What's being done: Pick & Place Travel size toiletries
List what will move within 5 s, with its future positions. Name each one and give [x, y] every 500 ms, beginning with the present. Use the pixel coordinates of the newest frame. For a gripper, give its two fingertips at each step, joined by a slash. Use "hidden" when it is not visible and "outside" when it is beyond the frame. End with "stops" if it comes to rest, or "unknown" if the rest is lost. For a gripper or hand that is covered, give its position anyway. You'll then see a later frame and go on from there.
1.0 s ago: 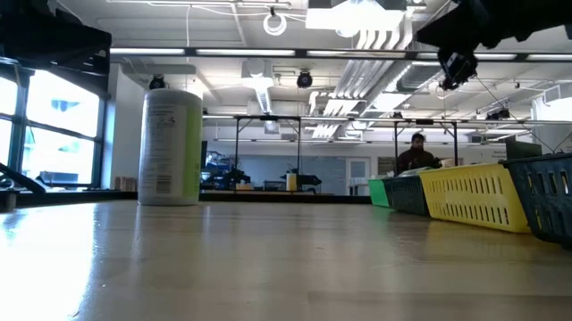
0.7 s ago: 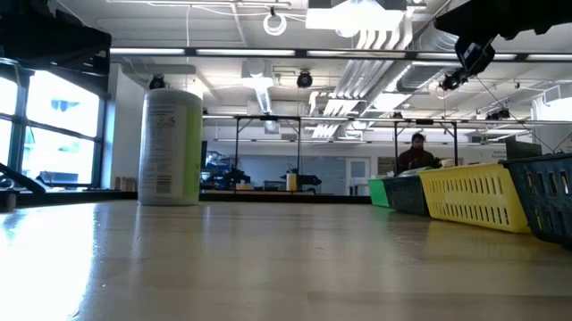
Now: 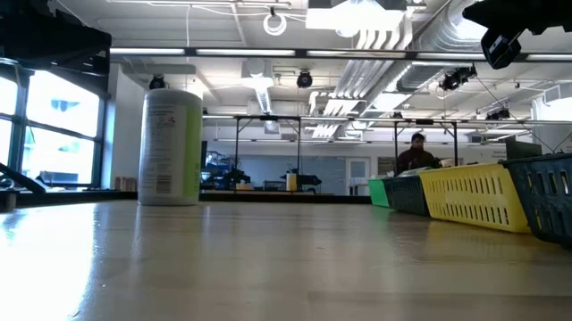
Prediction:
robot's left gripper: [107, 40]/[106, 39] [107, 39]/[106, 39] [111, 42]/[110, 42] [111, 42]/[110, 42] [113, 41]/[112, 41] [145, 49]/[145, 49] [153, 38]/[152, 38] [121, 14]/[121, 13] [128, 57]/[128, 57] [129, 89]/[129, 89] [129, 92]/[128, 92]
robot's right gripper: [464, 15]/[464, 15] [478, 19]/[478, 19] [472, 35]/[472, 35] [464, 64]/[464, 64] [459, 77]/[458, 77] stops

